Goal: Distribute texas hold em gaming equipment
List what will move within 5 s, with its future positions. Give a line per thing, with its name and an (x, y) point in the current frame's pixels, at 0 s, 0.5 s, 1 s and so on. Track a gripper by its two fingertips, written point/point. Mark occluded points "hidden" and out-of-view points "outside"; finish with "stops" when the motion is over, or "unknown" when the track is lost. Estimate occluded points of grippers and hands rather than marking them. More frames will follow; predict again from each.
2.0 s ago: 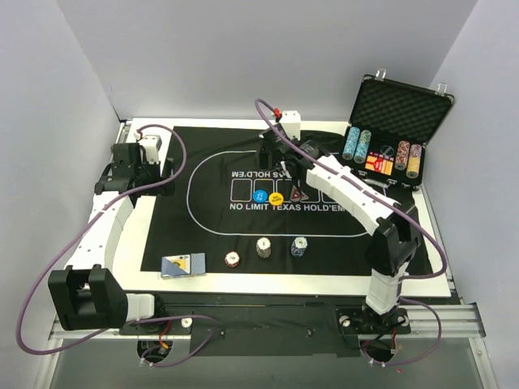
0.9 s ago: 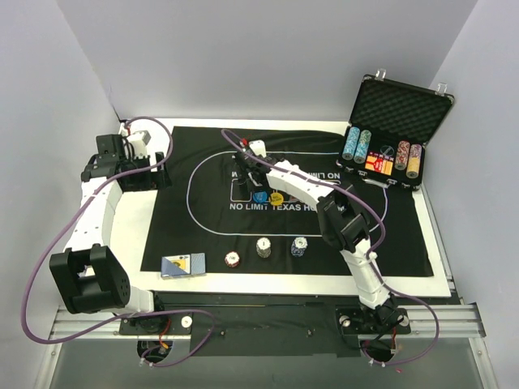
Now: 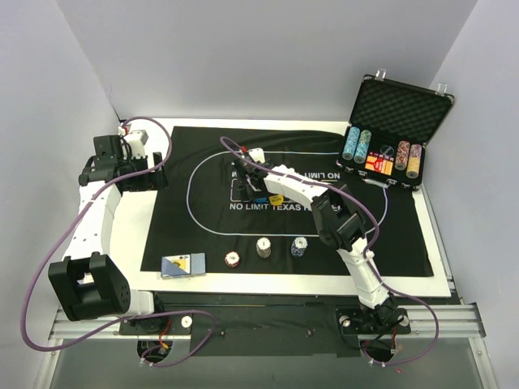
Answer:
blue round small blind button: (259, 196) (251, 200) (232, 207) (196, 216) (185, 208) stops
yellow round big blind button: (276, 199) (276, 199) (276, 199) (276, 199) (276, 199) (276, 199) hidden hidden hidden hidden (279, 164)
left gripper: (143, 156)/(157, 153) (142, 157)/(157, 154) (141, 158)/(155, 155) (134, 159)/(149, 156) stops
right gripper: (252, 200)/(267, 194) (244, 204)/(258, 198) (226, 211)/(240, 205) (192, 221)/(204, 213) (188, 207)/(206, 202) (237, 194)/(256, 192) (263, 211)/(281, 206) (270, 208)/(284, 204) (269, 195)/(282, 192) (272, 176)/(286, 173) (278, 180)/(295, 178)

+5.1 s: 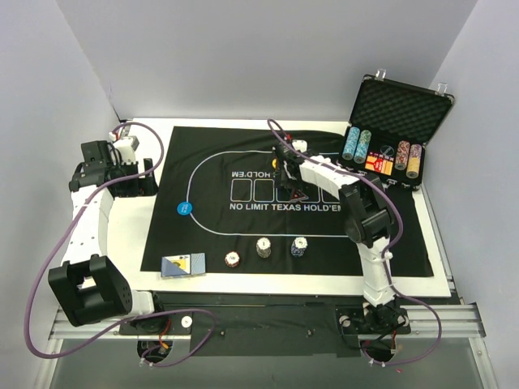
red and black triangular marker: (298, 194) (298, 194) (330, 225) (339, 231) hidden hidden hidden hidden hidden hidden (339, 231)
red and white poker chips: (232, 259) (232, 259) (232, 259) (232, 259) (232, 259) (232, 259) (232, 259) (232, 259) hidden hidden (208, 216)
left gripper: (134, 162)/(148, 159) (131, 161)/(145, 158) (129, 162)/(144, 159) (129, 162)/(144, 159) (129, 164)/(144, 161) (128, 165)/(143, 162) (128, 165)/(142, 162) (127, 166)/(141, 163) (125, 165)/(140, 162) (123, 164)/(137, 161) (120, 161)/(135, 158)
right gripper: (281, 187)/(298, 185) (291, 197)/(305, 194) (321, 222)/(334, 218) (312, 218)/(330, 216) (253, 224)/(271, 220) (230, 241)/(246, 233) (229, 249)/(243, 242) (227, 258)/(240, 251) (222, 252)/(234, 246) (213, 238)/(225, 231) (204, 222)/(216, 214)

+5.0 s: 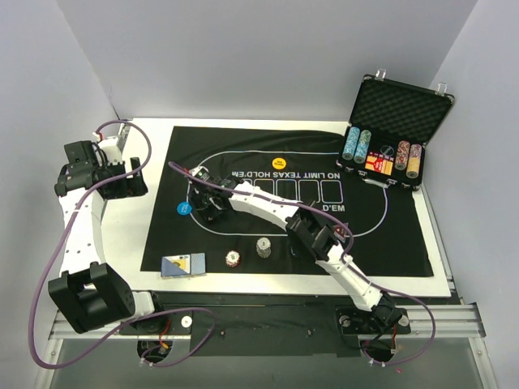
red and white poker chips: (233, 259) (233, 259) (233, 259) (233, 259) (233, 259) hidden hidden hidden hidden hidden (267, 172)
right gripper: (204, 220)/(216, 213) (197, 217)/(210, 211) (198, 219)/(214, 211) (218, 253)/(234, 246) (224, 263)/(239, 256) (226, 267)/(239, 259) (226, 267)/(239, 260) (226, 264)/(238, 257) (235, 230)/(248, 223) (256, 174)/(270, 170) (259, 175)/(274, 170)

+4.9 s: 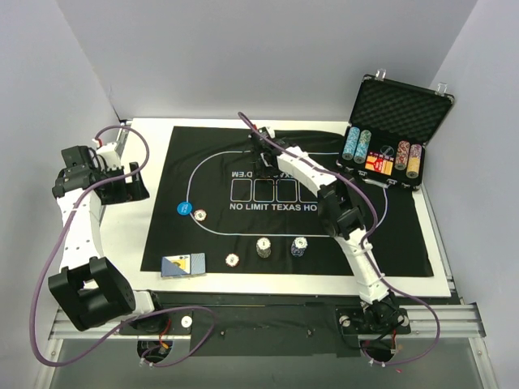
red and white poker chips: (233, 260) (233, 260) (233, 260) (233, 260) (233, 260) (233, 260) (232, 259) (240, 243) (285, 195) (317, 220) (319, 223)
left gripper: (119, 166)/(134, 163) (118, 165)/(133, 161) (117, 164)/(132, 161) (114, 163)/(129, 160) (112, 163)/(127, 160) stops
right gripper: (259, 175)/(273, 170) (258, 174)/(275, 169) (246, 181)/(264, 177) (227, 224)/(244, 218) (218, 260)/(234, 251) (224, 265)/(238, 257) (226, 263)/(239, 255) (234, 247)/(247, 240) (278, 196)/(292, 193) (310, 221)/(324, 219) (313, 224)/(327, 220)

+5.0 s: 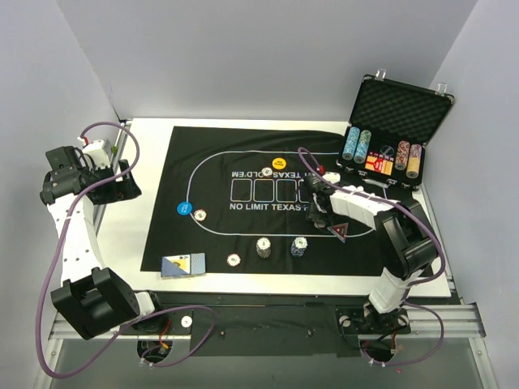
red and black triangular marker: (339, 231) (345, 237) (347, 238) (348, 239) (348, 239) hidden hidden hidden hidden hidden hidden
red and white poker chips: (319, 223) (331, 229) (332, 229) (332, 229) hidden hidden hidden hidden hidden hidden hidden
right gripper: (313, 224)/(327, 220) (325, 230)/(339, 227) (316, 221)/(332, 220) (297, 216)/(316, 216) (251, 232)/(270, 228) (247, 240)/(267, 234) (252, 244)/(268, 238) (256, 248)/(270, 242) stops

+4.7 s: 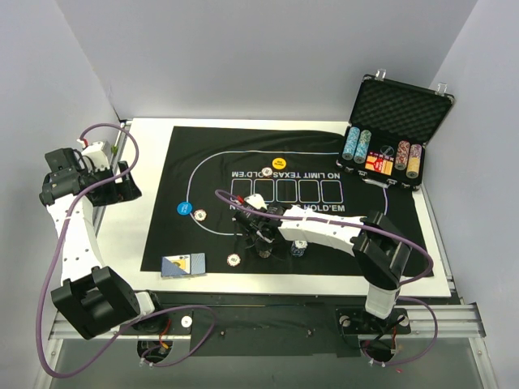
grey and white poker chips: (264, 245) (263, 244) hidden hidden hidden hidden (208, 228) stops
right gripper: (257, 249)/(270, 242) (257, 248)/(270, 241) (237, 230)/(250, 224) (221, 229)/(233, 223) (208, 232)/(220, 224) (202, 233)/(216, 224) (207, 226)/(224, 217) (233, 232)/(251, 224) (246, 246)/(265, 239) (251, 249)/(268, 242) (256, 252)/(270, 244)

